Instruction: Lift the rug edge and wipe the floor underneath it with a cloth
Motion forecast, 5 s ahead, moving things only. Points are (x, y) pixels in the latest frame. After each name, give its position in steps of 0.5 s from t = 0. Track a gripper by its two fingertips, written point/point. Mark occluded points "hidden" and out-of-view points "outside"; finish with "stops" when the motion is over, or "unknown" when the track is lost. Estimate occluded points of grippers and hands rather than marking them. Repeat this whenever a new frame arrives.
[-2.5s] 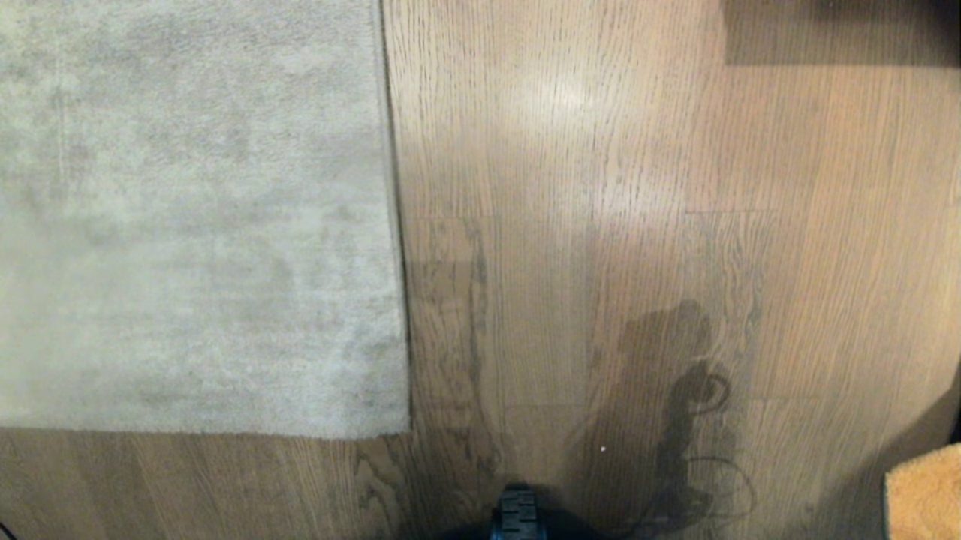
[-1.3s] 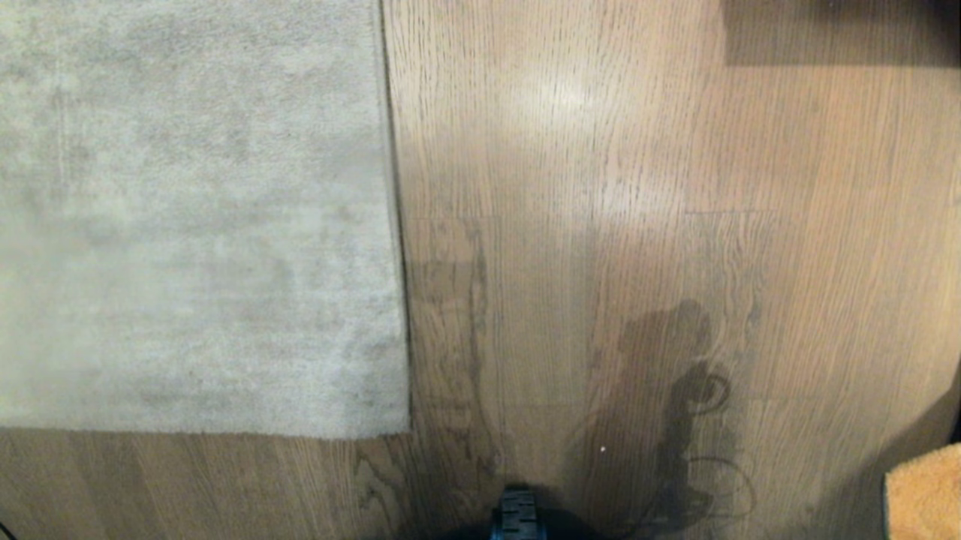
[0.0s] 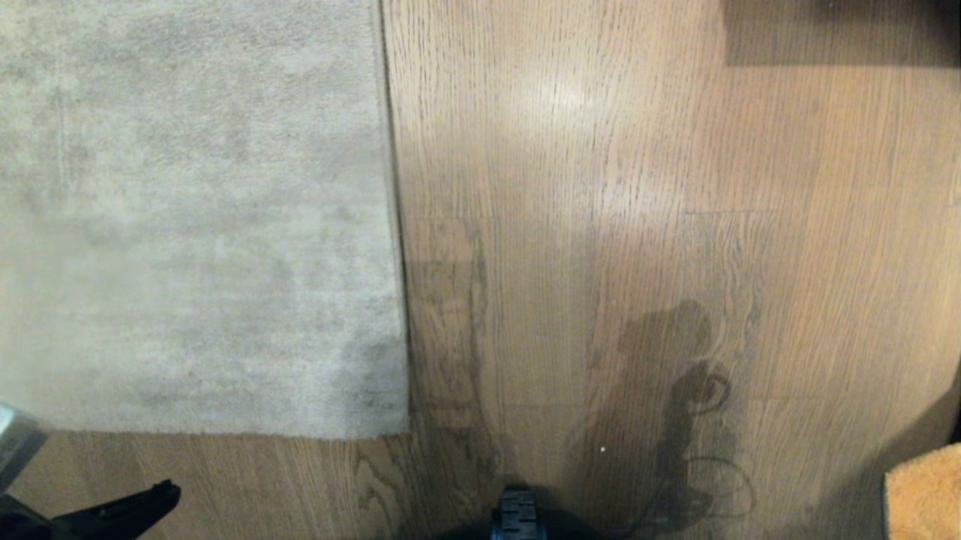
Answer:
robot's left gripper: (190, 510)/(192, 511) (276, 491)/(278, 492) (365, 451)/(367, 452) (383, 418)/(412, 427) (366, 403)/(421, 419) (348, 391)/(412, 410) (354, 375)/(417, 395) (348, 377)/(412, 399) (337, 376)/(401, 396) (325, 371)/(390, 390) (333, 358)/(398, 376)

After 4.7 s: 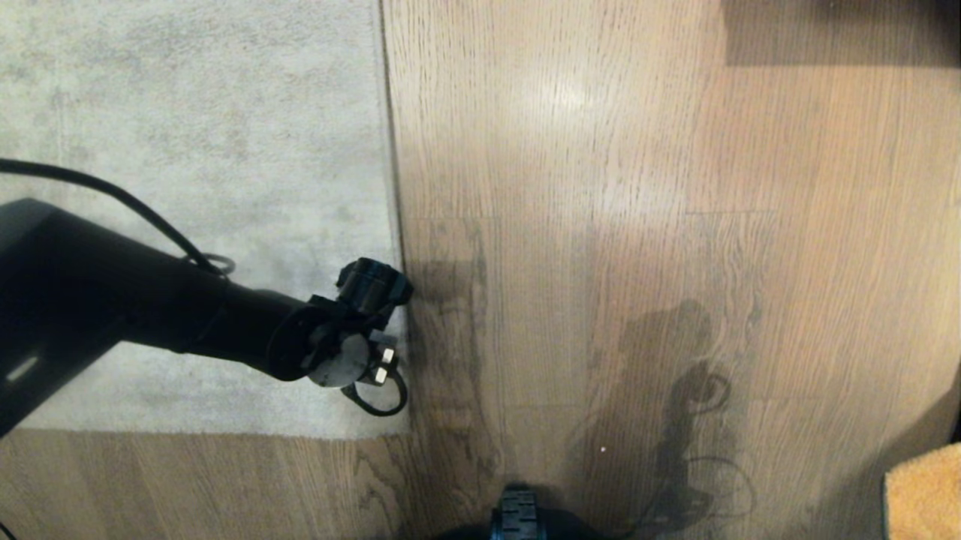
robot's left gripper: (322, 368)/(387, 386) (341, 355)/(406, 372) (348, 352)/(411, 371) (316, 337)/(378, 361) (286, 316)/(354, 340) (272, 289)/(345, 313) (278, 263)/(350, 288) (295, 254)/(365, 280) (293, 298)/(361, 330) (272, 343)/(340, 382) (263, 356)/(332, 393)

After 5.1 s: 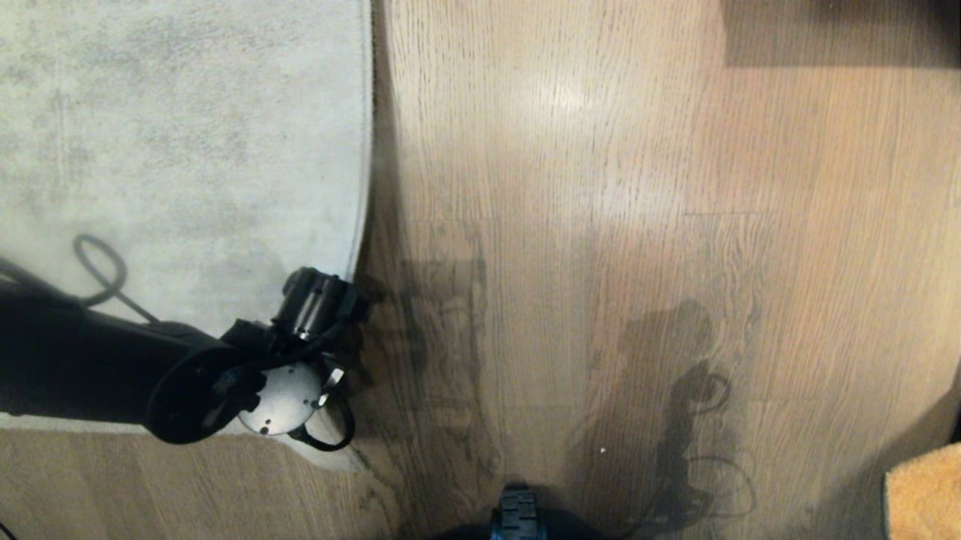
light grey rug: (180, 214) (179, 213) (179, 212) (179, 211) (180, 210) (178, 208) (177, 205) (175, 202) (174, 198) (172, 192) (170, 187)
robot's left gripper: (257, 356)/(327, 393) (235, 368)/(306, 408) (250, 377)/(321, 408) (269, 387)/(316, 410) (287, 393)/(293, 396) (280, 398)/(285, 401) (251, 410)/(256, 413) (246, 397)/(250, 401) (252, 335)/(256, 338) (247, 283)/(252, 287) (235, 272)/(240, 276)

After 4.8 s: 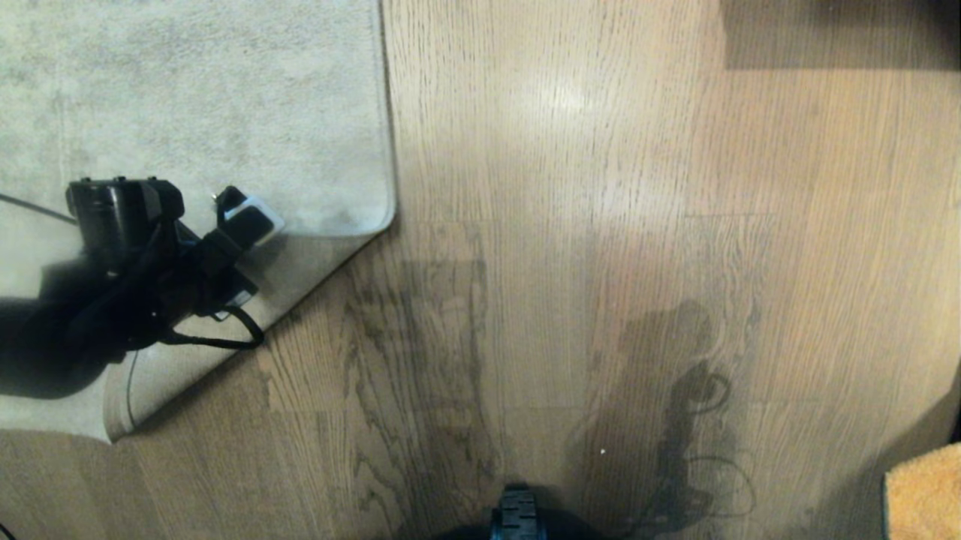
light grey rug: (171, 187) (170, 188) (170, 189) (173, 190) (191, 198) (197, 204) (202, 206) (209, 206) (216, 199) (222, 192) (221, 191)
robot's left gripper: (239, 272)/(244, 276) (231, 280)/(236, 284) (219, 291)/(224, 295) (214, 293)/(219, 297) (215, 293)/(220, 297) (214, 297)/(219, 301) (210, 300)/(215, 304) (241, 295)/(246, 300) (290, 243)/(294, 248) (296, 210)/(300, 215) (270, 201)/(274, 207)

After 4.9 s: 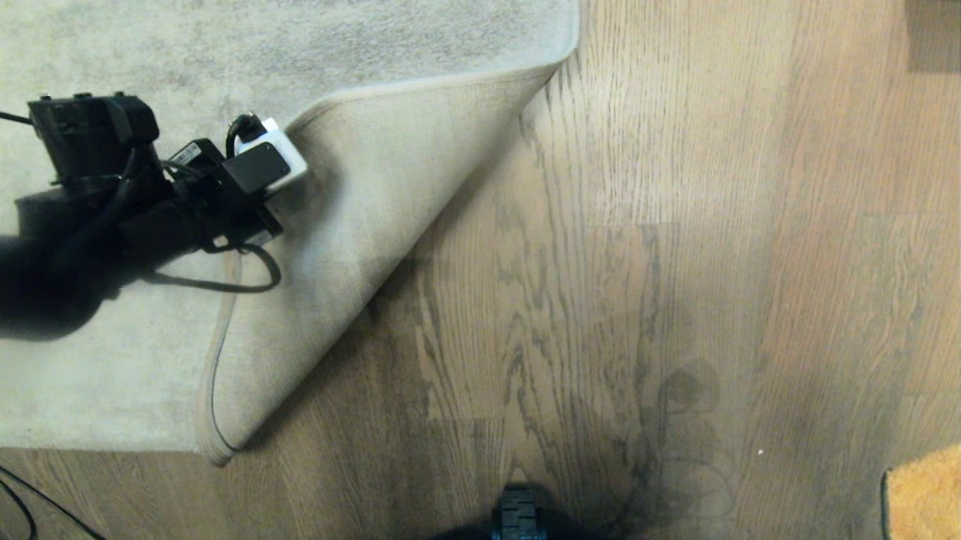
orange cloth: (952, 513) (952, 513) (952, 513) (952, 513) (953, 509) (957, 501) (954, 463) (898, 401) (790, 363) (663, 339) (546, 323)
robot's left gripper: (278, 200)/(282, 206) (253, 207)/(258, 212) (246, 215)/(251, 221) (240, 211)/(245, 217) (233, 219)/(238, 224) (227, 231)/(232, 237) (228, 239)/(233, 245) (236, 248)/(242, 254) (239, 251)/(244, 257) stops
robot's right gripper: outside outside outside outside outside outside outside (957, 386)/outside (833, 399)/(836, 394) (693, 364)/(694, 359) (563, 334)/(565, 330)

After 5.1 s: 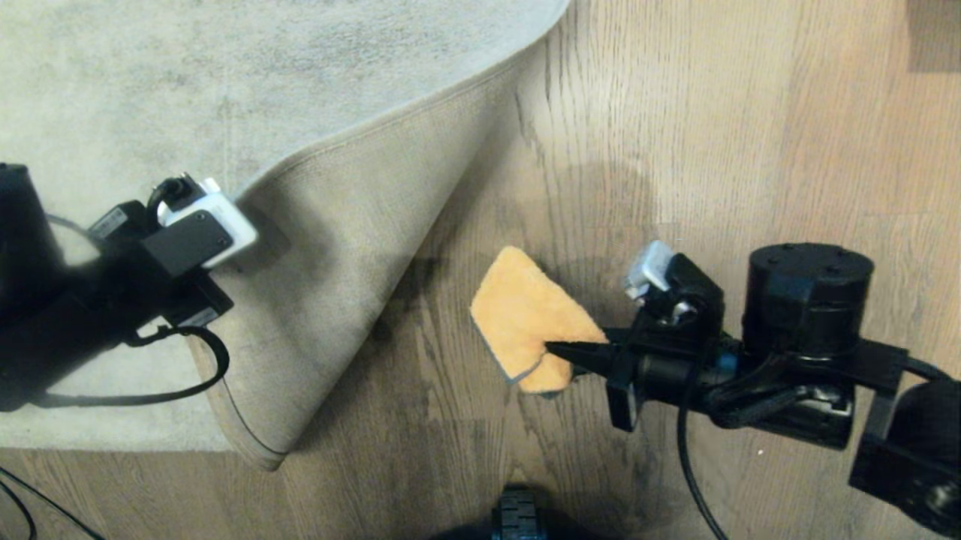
orange cloth: (532, 322) (470, 300) (455, 283) (465, 257) (482, 224) (511, 189) (536, 164) (515, 178) (470, 223) (449, 266) (432, 279)
robot's left gripper: (239, 259)/(244, 265) (240, 267)/(245, 273) (241, 273)/(246, 278) (241, 275)/(246, 281) (241, 277)/(246, 283) (240, 278)/(245, 284) (240, 282)/(245, 288) (240, 286)/(244, 292) (237, 293)/(242, 299) (234, 307)/(239, 313) (234, 314)/(238, 320)
robot's right gripper: (550, 334)/(553, 330) (481, 313)/(485, 310) (461, 296)/(465, 293) (463, 262)/(466, 260) (492, 225)/(495, 224) (537, 188)/(541, 186) (554, 161)/(558, 160) (523, 179)/(527, 177) (461, 235)/(466, 232) (447, 281)/(451, 278) (420, 289)/(424, 287)

